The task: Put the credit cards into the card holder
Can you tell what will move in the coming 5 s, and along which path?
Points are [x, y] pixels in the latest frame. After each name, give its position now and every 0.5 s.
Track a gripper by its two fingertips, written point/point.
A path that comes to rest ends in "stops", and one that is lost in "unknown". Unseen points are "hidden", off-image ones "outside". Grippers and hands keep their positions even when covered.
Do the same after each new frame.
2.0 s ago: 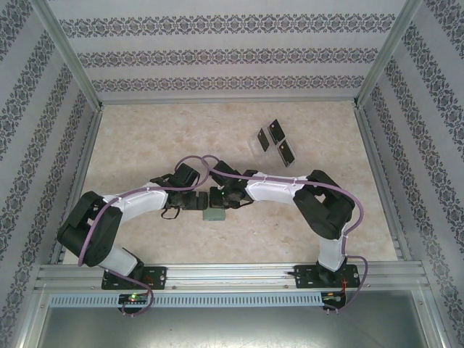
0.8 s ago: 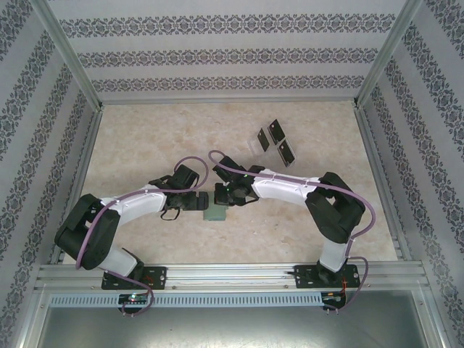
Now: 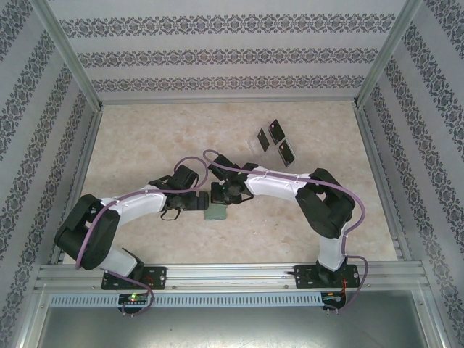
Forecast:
robot's left gripper: [180, 203]/[204, 203] [180, 203]/[204, 203] [180, 203]/[204, 203] [181, 203]/[205, 203] [181, 203]/[205, 203] [181, 203]/[205, 203] [182, 203]/[206, 203] [183, 204]/[207, 203] [178, 185]/[203, 183] [135, 156]/[163, 150] [118, 168]/[145, 166]
robot's right gripper: [217, 200]/[218, 201] [216, 201]/[217, 201] [215, 203]/[216, 203] [216, 205]/[216, 205] [215, 204]/[216, 204] [218, 203]/[218, 203] [216, 202]/[221, 203] [215, 203]/[228, 205] [216, 188]/[240, 190] [283, 142]/[309, 151] [325, 161]/[351, 170]

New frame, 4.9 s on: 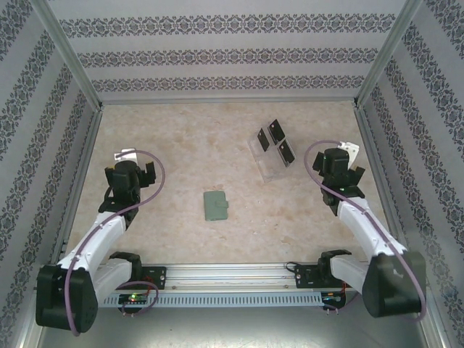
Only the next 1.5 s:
robot's left gripper: [117, 166]/[145, 163] [134, 169]/[159, 168] [137, 164]/[162, 164] [137, 164]/[162, 164]
robot's right gripper: [326, 156]/[352, 167] [316, 160]/[342, 167] [307, 157]/[332, 160] [304, 158]/[329, 160]

